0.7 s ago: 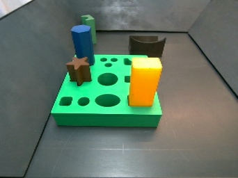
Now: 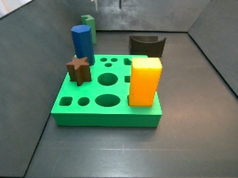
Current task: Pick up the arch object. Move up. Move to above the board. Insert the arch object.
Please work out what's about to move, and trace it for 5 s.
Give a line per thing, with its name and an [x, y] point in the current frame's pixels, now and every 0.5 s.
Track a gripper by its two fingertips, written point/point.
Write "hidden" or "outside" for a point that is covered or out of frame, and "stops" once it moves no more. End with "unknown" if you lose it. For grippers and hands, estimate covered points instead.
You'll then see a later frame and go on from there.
green arch block: [89, 30] [89, 30] [89, 30] [91, 29] [92, 29] [91, 29] [90, 23] [88, 11] [85, 2] [83, 0] hidden
gripper: [121, 9]/[99, 10] [106, 13]/[87, 16] [102, 21]/[83, 24] [99, 27]/[88, 29] [98, 28]/[90, 29] [97, 28]/[89, 29] [97, 21]/[89, 23] [95, 9]/[86, 10] outside outside outside

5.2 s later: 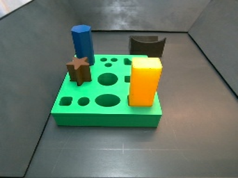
green arch block: hidden hidden hidden hidden hidden [115, 1] [123, 12] [130, 23] [141, 31] [140, 37] [137, 42]
gripper: outside outside outside outside outside outside [139, 1]/outside [141, 29]/[131, 23] [149, 35]/[142, 29] [145, 42]/[142, 36] [140, 49]/[137, 43]

